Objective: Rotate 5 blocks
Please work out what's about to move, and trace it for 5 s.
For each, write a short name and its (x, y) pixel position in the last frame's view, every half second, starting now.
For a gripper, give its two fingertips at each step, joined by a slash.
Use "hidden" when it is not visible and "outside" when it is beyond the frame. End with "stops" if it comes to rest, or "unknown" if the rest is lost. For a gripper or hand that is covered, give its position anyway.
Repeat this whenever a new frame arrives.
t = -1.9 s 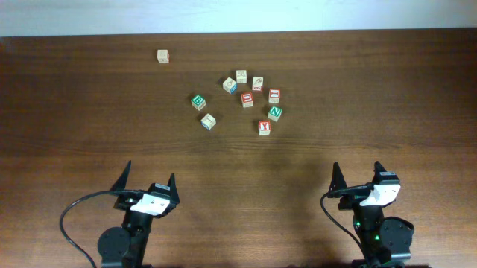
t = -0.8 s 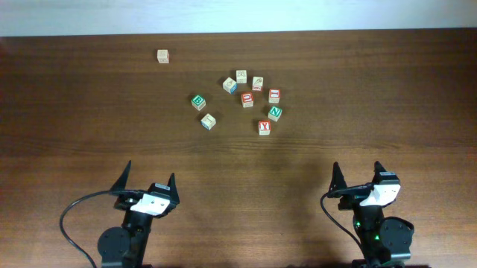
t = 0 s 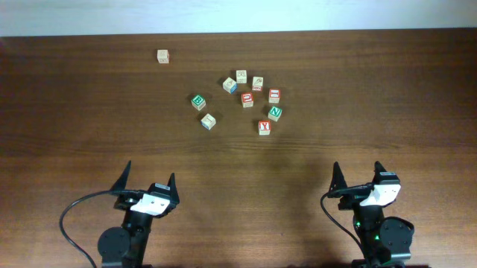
red Y letter block: (265, 127) (265, 127) (265, 127) (265, 127) (265, 127) (265, 127) (265, 127) (265, 127) (265, 127) (266, 136) (273, 152)
robot's left gripper: (131, 162)/(170, 174) (131, 162)/(170, 174) (136, 162)/(174, 175) (135, 160)/(175, 173) (131, 151)/(173, 165) (132, 94)/(172, 113) (152, 81)/(184, 93) (145, 91)/(177, 93) (134, 100)/(166, 97) stops
robot's right gripper: (337, 163)/(375, 162) (338, 163)/(376, 162) (338, 163)/(376, 162) (339, 162)/(377, 162) (348, 155)/(390, 154) (330, 119)/(368, 114) (266, 98)/(297, 96) (252, 119)/(272, 119) (256, 123)/(270, 124) (262, 134)/(270, 134) (267, 152)/(282, 152)

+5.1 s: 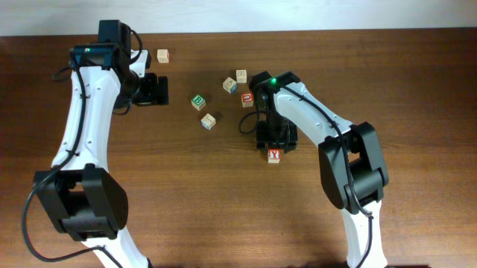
green N letter block: hidden (275, 113) (275, 113) (274, 112) (273, 112) (272, 111) (266, 134) (260, 156) stops
robot's right gripper: (265, 152)/(284, 152) (261, 115)/(280, 116) (264, 108)/(280, 112) (269, 111)/(279, 114) (266, 108)/(280, 110) (267, 108)/(276, 109) (250, 144)/(260, 144) (254, 155)/(265, 154) (252, 153)/(266, 151) (214, 105)/(232, 109) (200, 117)/(218, 123)

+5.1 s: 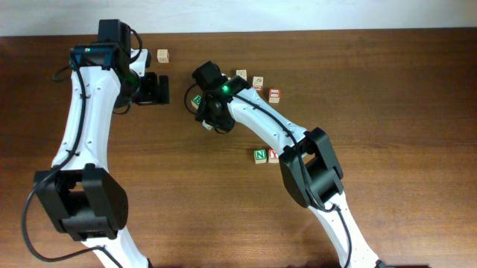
wooden block with blue side: (208, 121) (226, 136) (245, 153) stops
red I letter block: (274, 95) (274, 95) (274, 95) (274, 95) hidden (274, 95) (275, 96) (278, 103) (283, 129) (286, 141) (289, 150)
robot's right gripper: (203, 119)/(217, 124) (218, 133)/(228, 134) (242, 156)/(253, 155) (238, 160)/(253, 158) (252, 98)/(269, 98) (267, 87)/(284, 86) (268, 89)/(282, 88) (274, 99)/(281, 98) (281, 128)/(289, 128) (273, 121)/(280, 121) (288, 136)/(296, 136)

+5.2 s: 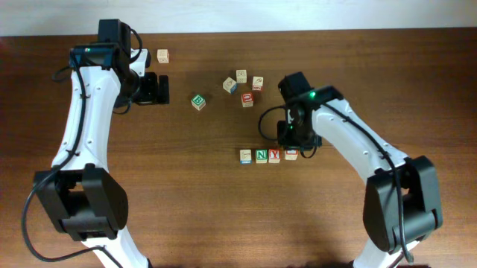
red Y letter block: (274, 156) (273, 156) (272, 156) (272, 156) (272, 156) (271, 156) (263, 156) (257, 156) stops
green N letter block: (262, 156) (262, 156) (261, 156) (261, 156) (261, 156) (260, 156) (251, 156) (246, 156) stops
wooden block with blue side: (245, 156) (245, 156) (245, 156) (245, 156) (245, 156) (245, 156) (239, 156) (234, 157) stops
red I letter block: (291, 153) (288, 155) (287, 155) (287, 155) (287, 155) (283, 155) (273, 156) (268, 155) stops
robot's right gripper: (287, 148)/(294, 148) (284, 150)/(291, 150) (280, 152)/(293, 152) (293, 152)/(305, 153) (296, 158)/(306, 159) (290, 156)/(300, 158) (278, 157)/(288, 157) (274, 154)/(289, 156) (276, 105)/(293, 106) (244, 90)/(261, 88) (237, 99)/(254, 95)

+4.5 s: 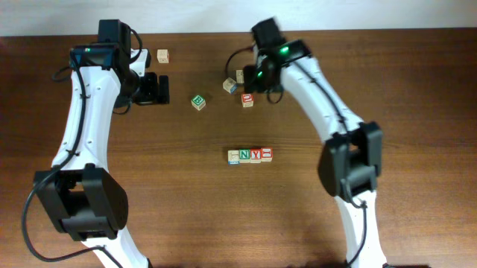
red U letter block: (247, 100) (247, 100) hidden hidden hidden hidden (287, 150) (283, 155) (281, 156) stops
robot's right gripper: (244, 90)/(261, 88) (237, 99)/(254, 95) (245, 103)/(253, 101) (250, 77)/(259, 76) (269, 72)/(279, 70) (280, 129)/(289, 129) (283, 149)/(291, 150) (280, 153)/(288, 154) (276, 153)/(289, 153) (291, 157)/(301, 160) (285, 159)/(295, 162)

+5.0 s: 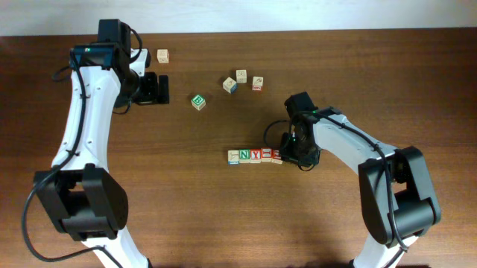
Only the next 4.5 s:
robot's left gripper: (133, 101)/(169, 97) (133, 101)/(169, 97) (133, 101)/(169, 97) (159, 103)/(172, 101) (190, 138)/(190, 138) (210, 156)/(210, 156) (221, 163)/(221, 163) (222, 170)/(222, 170) (227, 169)/(227, 169) (226, 165)/(226, 165)
robot's right gripper: (285, 159)/(295, 162) (281, 153)/(291, 155) (293, 143)/(304, 145) (294, 144)/(301, 145) (287, 150)/(288, 150) stops

